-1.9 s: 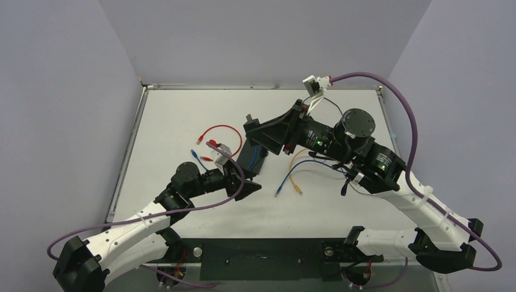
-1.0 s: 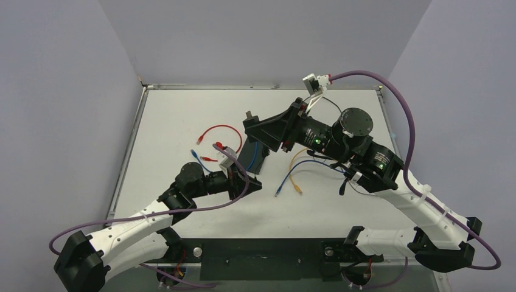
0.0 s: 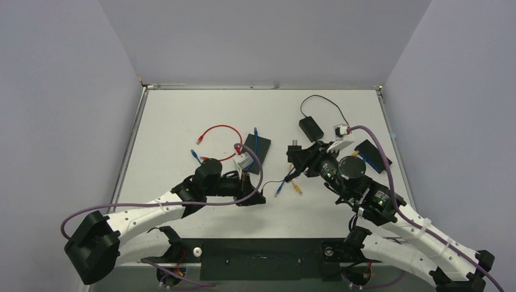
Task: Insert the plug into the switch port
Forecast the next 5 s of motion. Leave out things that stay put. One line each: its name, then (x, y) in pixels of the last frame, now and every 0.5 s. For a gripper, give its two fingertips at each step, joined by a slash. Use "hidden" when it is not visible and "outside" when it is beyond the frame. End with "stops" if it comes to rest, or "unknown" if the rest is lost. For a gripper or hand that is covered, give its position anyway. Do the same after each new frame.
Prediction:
black wall power adapter: (294, 152) (312, 173) (318, 188) (312, 186) stops
black barrel plug on thin cord: (262, 197) (267, 209) (269, 213) (270, 214) (269, 215) (268, 216) (266, 217) (265, 218) (265, 218) (265, 218) hidden
robot's left gripper: (265, 199)/(266, 200) (271, 213)/(272, 214) (272, 217)/(273, 218) (272, 218)/(273, 218) (271, 220)/(272, 221) (270, 224)/(271, 225) stops
robot's right gripper: (288, 152)/(296, 152) (309, 176)/(317, 178) (314, 186)/(322, 189) (310, 179)/(324, 183) (291, 184)/(302, 178) (278, 208)/(282, 194) (282, 224)/(280, 209) (277, 219)/(274, 209) (275, 219)/(272, 212) (271, 219)/(269, 214) (271, 221)/(270, 218)

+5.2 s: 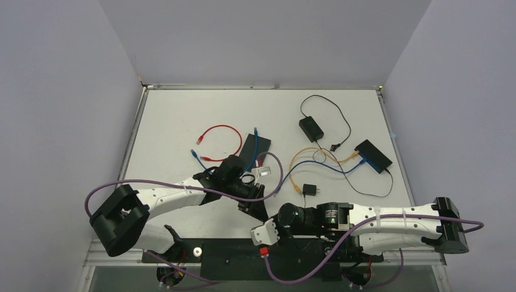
black network switch: (253, 153) (253, 153) (253, 153) (253, 153) (253, 153) (254, 153) (261, 151) (267, 157) (267, 167) (262, 173) (262, 173)
blue ethernet cable: (227, 156) (227, 156) (227, 156) (227, 151) (227, 143) (227, 138) stops
robot's left gripper: (266, 219)/(269, 220) (251, 192)/(257, 192) (250, 189)/(256, 188) (240, 175)/(247, 173) (228, 159)/(235, 157) (238, 155)/(245, 153) (248, 148)/(254, 147) (259, 151)/(264, 151) (253, 169)/(258, 169) (240, 184)/(245, 184) (239, 186)/(244, 186)
robot's right gripper: (271, 221)/(270, 218) (277, 200)/(278, 198) (273, 181)/(275, 179) (275, 180)/(276, 179) (279, 179)/(280, 177) (278, 179)/(279, 177) (277, 179)/(279, 177) (284, 175)/(286, 174) (290, 170)/(292, 169) (280, 174)/(282, 173) (281, 170)/(283, 170)

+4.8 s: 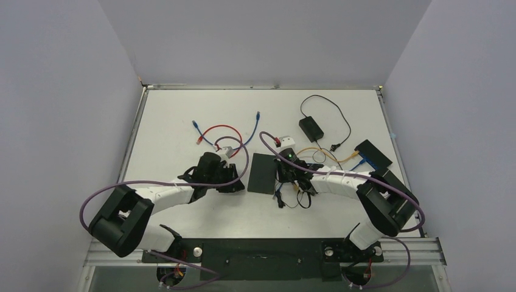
black network switch: (262, 173) (261, 173) (255, 175) (249, 180) (245, 177) (242, 175) (243, 175) (248, 178) (257, 177) stops
robot's left gripper: (239, 186)/(244, 186) (242, 186)/(245, 186) (249, 195)/(252, 195) (246, 194)/(250, 195) (231, 175)/(238, 175) (220, 165)/(230, 162) (223, 168)/(231, 165) (228, 181)/(234, 179) (241, 197)/(247, 197) (246, 165)/(254, 165) (258, 159)/(266, 159)
robot's right gripper: (280, 172)/(282, 172) (278, 168)/(280, 167) (259, 162)/(261, 162) (267, 165)/(269, 165) (267, 176)/(269, 175) (248, 199)/(250, 198) (238, 202)/(240, 200) (252, 197)/(253, 196) (274, 192)/(276, 191) (277, 194)/(279, 193) (265, 198)/(267, 197)

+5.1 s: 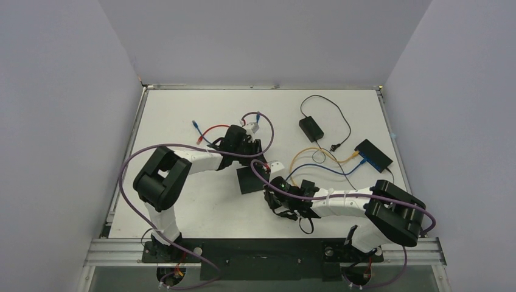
black network switch: (257, 178) (253, 186) (249, 193) (248, 197) stops
robot's left gripper: (259, 162)/(266, 163) (257, 166)/(264, 167) (245, 180)/(251, 181) (231, 182)/(238, 183) (226, 185)/(233, 185) (225, 185)/(232, 185) (227, 185)/(234, 184) (229, 187)/(236, 186) stops
robot's right gripper: (266, 197)/(268, 196) (275, 197)/(277, 196) (272, 196)/(274, 195) (270, 199)/(271, 198) (272, 189)/(274, 187) (276, 185)/(277, 184) (272, 189)/(272, 187) stops

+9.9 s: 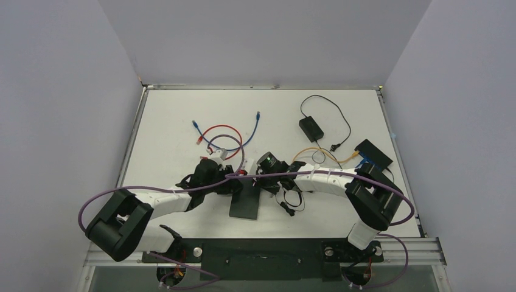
robot's left gripper: (236, 186)/(243, 186) (237, 186)/(243, 185) (237, 186)/(243, 185) (234, 186)/(242, 186) (231, 190)/(243, 190) (218, 182)/(231, 181) (211, 182)/(225, 180) (210, 182)/(224, 179) (212, 183)/(226, 180) (216, 181)/(229, 179) (221, 182)/(233, 180)
robot's right gripper: (264, 188)/(265, 186) (264, 188)/(264, 186) (262, 188)/(263, 186) (260, 185)/(261, 183) (259, 184)/(259, 182) (252, 187)/(253, 186) (257, 190)/(257, 188) (269, 182)/(270, 180) (269, 178)/(275, 173) (290, 158)/(317, 155) (308, 170)/(332, 178)

